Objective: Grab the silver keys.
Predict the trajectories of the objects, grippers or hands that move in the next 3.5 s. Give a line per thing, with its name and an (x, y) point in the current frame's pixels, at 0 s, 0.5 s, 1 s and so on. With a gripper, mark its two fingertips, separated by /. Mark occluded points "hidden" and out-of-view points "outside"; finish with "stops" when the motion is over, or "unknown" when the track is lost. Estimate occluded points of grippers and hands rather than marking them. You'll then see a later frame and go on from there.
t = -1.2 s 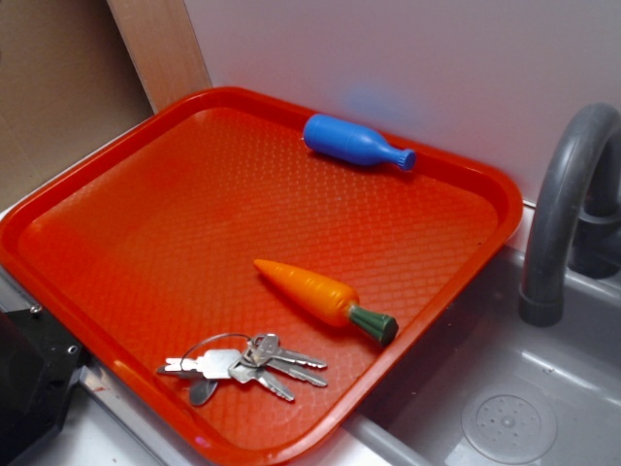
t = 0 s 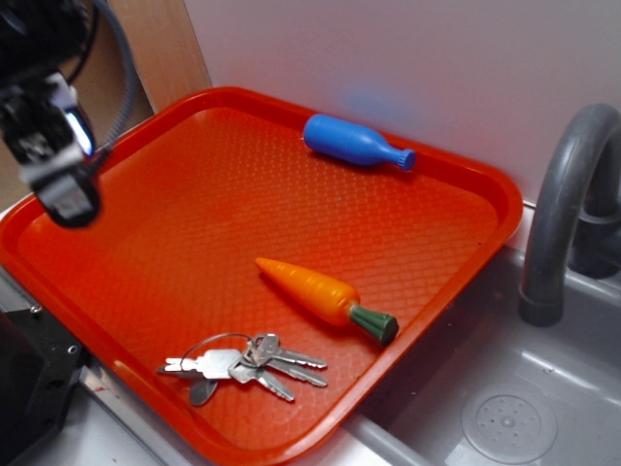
silver keys on a ring: (243, 366) (243, 366) (243, 366) (243, 366) (243, 366) (245, 367) (247, 368) (229, 347)
robot's right gripper: (93, 157)/(98, 200) (126, 195)/(139, 245) (129, 223)/(137, 282) (129, 323)/(135, 411) (176, 315)/(176, 390) (233, 345)/(237, 422) (226, 362)/(228, 398) (210, 322)/(212, 342)

